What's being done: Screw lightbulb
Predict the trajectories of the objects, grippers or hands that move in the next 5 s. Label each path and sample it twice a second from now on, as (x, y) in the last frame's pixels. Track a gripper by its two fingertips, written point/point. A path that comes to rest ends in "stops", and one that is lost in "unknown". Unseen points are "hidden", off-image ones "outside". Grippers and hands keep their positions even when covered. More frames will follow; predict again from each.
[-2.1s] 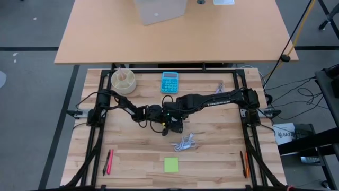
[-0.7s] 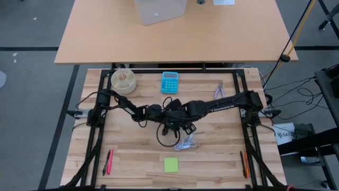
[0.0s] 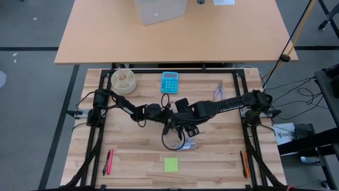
white light bulb: hidden hidden hidden hidden hidden (197, 114) (198, 120) (198, 121) (196, 122) stops
robot's left gripper: (181, 119)/(180, 126) (180, 116)/(180, 126) (167, 107)/(168, 117) (146, 101)/(149, 111) stops
robot's right gripper: (183, 123)/(180, 113) (188, 122)/(185, 113) (186, 115)/(185, 105) (181, 108)/(184, 99) (188, 103)/(196, 98) (192, 117)/(200, 113) (192, 120)/(200, 116) (193, 122)/(200, 119) (192, 124)/(200, 120) (189, 125)/(197, 119) (188, 123)/(197, 116)

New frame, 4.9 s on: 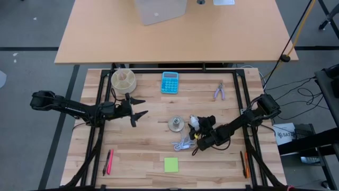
robot's left gripper: (146, 102)/(148, 111) (146, 102)/(148, 111) (145, 100)/(148, 110) (141, 100)/(141, 100) (129, 96)/(129, 97) (129, 100)/(129, 100) (132, 102)/(132, 102) stops
robot's right gripper: (188, 124)/(197, 117) (188, 118)/(197, 110) (189, 112)/(195, 103) (203, 104)/(203, 104) (213, 103)/(213, 103) (215, 107)/(215, 107) (213, 109)/(213, 109) stops

